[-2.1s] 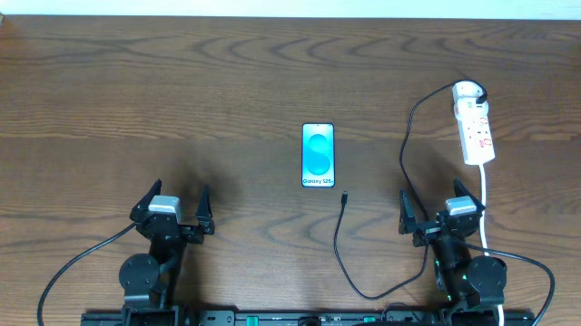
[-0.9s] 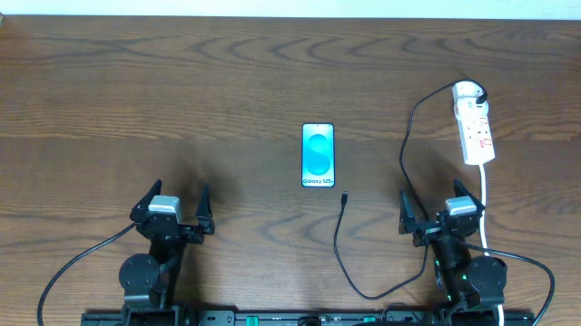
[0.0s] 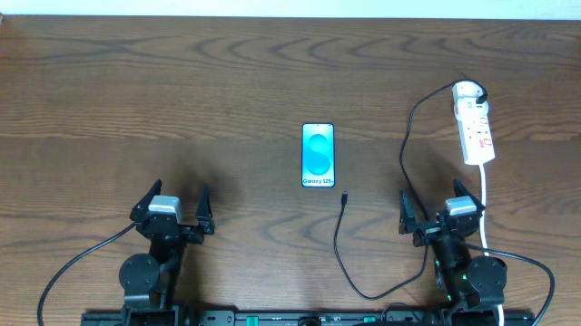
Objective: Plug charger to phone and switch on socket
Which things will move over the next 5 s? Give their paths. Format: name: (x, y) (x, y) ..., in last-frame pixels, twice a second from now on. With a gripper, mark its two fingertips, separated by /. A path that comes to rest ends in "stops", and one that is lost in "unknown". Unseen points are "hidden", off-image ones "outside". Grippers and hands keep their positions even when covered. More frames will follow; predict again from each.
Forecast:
robot's left gripper: (162, 183)/(206, 187) (162, 183)/(206, 187) (157, 184)/(201, 186) (177, 175)/(221, 188) (184, 163)/(226, 176) (221, 139)/(253, 144) (243, 145)/(285, 149) (262, 167)/(303, 163) (272, 140)/(313, 136) (298, 139)/(337, 137) (295, 142)/(332, 138)

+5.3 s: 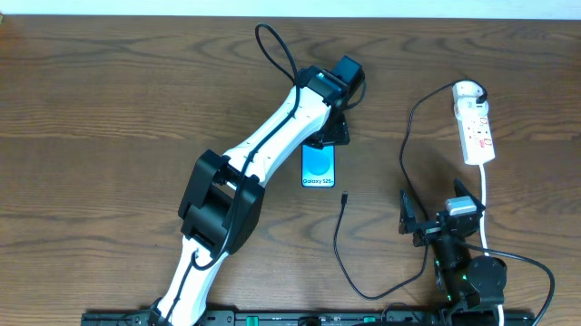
robot's left gripper: (295, 144)/(332, 141) (294, 149)/(331, 146) (295, 148)/(332, 145) (294, 144)/(330, 142) (298, 142)/(335, 140) (300, 141)/(337, 139) (305, 143)/(341, 141) (302, 148)/(339, 147) (302, 155)/(338, 155) stops

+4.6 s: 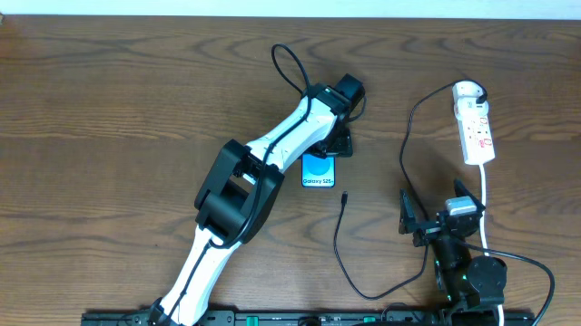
blue-screen Galaxy smartphone: (318, 155) (318, 155) (319, 155) (318, 155) (315, 157) (301, 156) stops
robot's left gripper: (303, 155)/(338, 154) (303, 155)/(338, 154) (304, 155)/(336, 154) (304, 155)/(336, 155) (300, 157)/(332, 157) (286, 156)/(318, 155) (281, 157)/(316, 156) (281, 153)/(320, 153) (282, 159)/(320, 158) stops

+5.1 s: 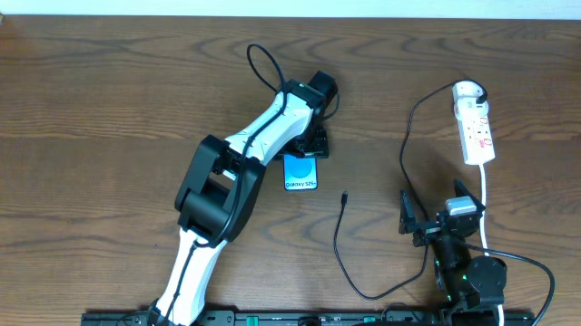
blue-screen Galaxy smartphone: (300, 157) (311, 153) (327, 141) (322, 125) (313, 114) (307, 106) stops
robot's left gripper: (286, 160)/(316, 158) (300, 165)/(330, 159) (320, 149)/(340, 128) (315, 132)/(325, 101) (309, 127)/(317, 94) (302, 119)/(309, 85) stops
robot's right gripper: (402, 191)/(451, 181) (402, 191)/(451, 181) (402, 191)/(451, 181) (402, 191)/(451, 181) (402, 191)/(451, 181) (402, 191)/(451, 181) (402, 191)/(451, 181) (399, 192)/(448, 181) (385, 204)/(418, 179) (409, 177)/(456, 169) (369, 162)/(398, 156)

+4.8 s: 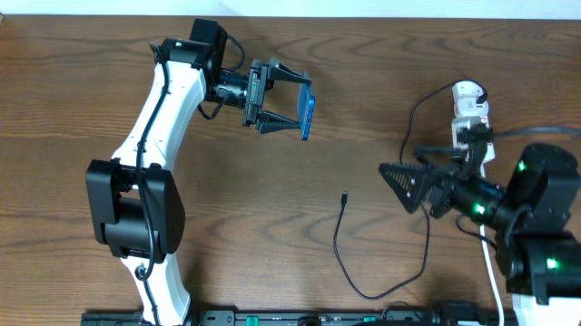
blue-screen Galaxy smartphone: (306, 106) (306, 105) (306, 105) hidden hidden hidden hidden hidden hidden (330, 89) (330, 92)
robot's left gripper: (302, 120)/(309, 83) (302, 119)/(309, 82) (302, 119)/(309, 82) (302, 119)/(309, 82) (301, 120)/(309, 83) (301, 120)/(309, 82) (301, 119)/(309, 83) (301, 118)/(309, 80) (301, 118)/(310, 77) (302, 109)/(309, 76) (304, 105)/(310, 76)
robot's right gripper: (381, 166)/(411, 152) (341, 146)/(381, 144) (297, 115)/(339, 117) (295, 106)/(323, 110) (293, 108)/(319, 111) (297, 105)/(315, 107) (301, 105)/(309, 106) (308, 104)/(308, 104) (335, 87)/(335, 87) (330, 91)/(330, 91) (329, 96)/(329, 96)

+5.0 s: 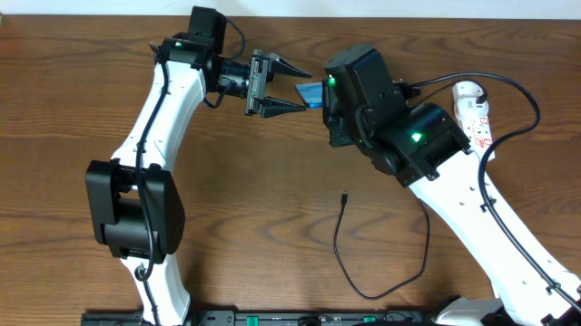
blue-screen Galaxy smartphone: (330, 92) (328, 92) (323, 94) (319, 93) (316, 93) (313, 91) (310, 88) (291, 100) (264, 116) (237, 132) (220, 133)
robot's left gripper: (304, 105)/(310, 76) (305, 104)/(310, 76) (307, 105)/(312, 76) (307, 99)/(311, 82) (308, 91)/(309, 89) (308, 90)/(309, 88) (307, 86)/(308, 84) (302, 112)/(303, 111) (276, 120)/(277, 119) (235, 125)/(236, 124) (218, 127)/(219, 126)
robot's right gripper: (329, 96)/(329, 96) (327, 94)/(327, 94) (322, 96)/(322, 96) (319, 93)/(319, 93) (315, 93)/(315, 93) (312, 62)/(319, 100) (402, 49)/(438, 85) (434, 100)/(479, 126) (350, 142)/(387, 149) (332, 153)/(372, 155) (327, 178)/(363, 183)

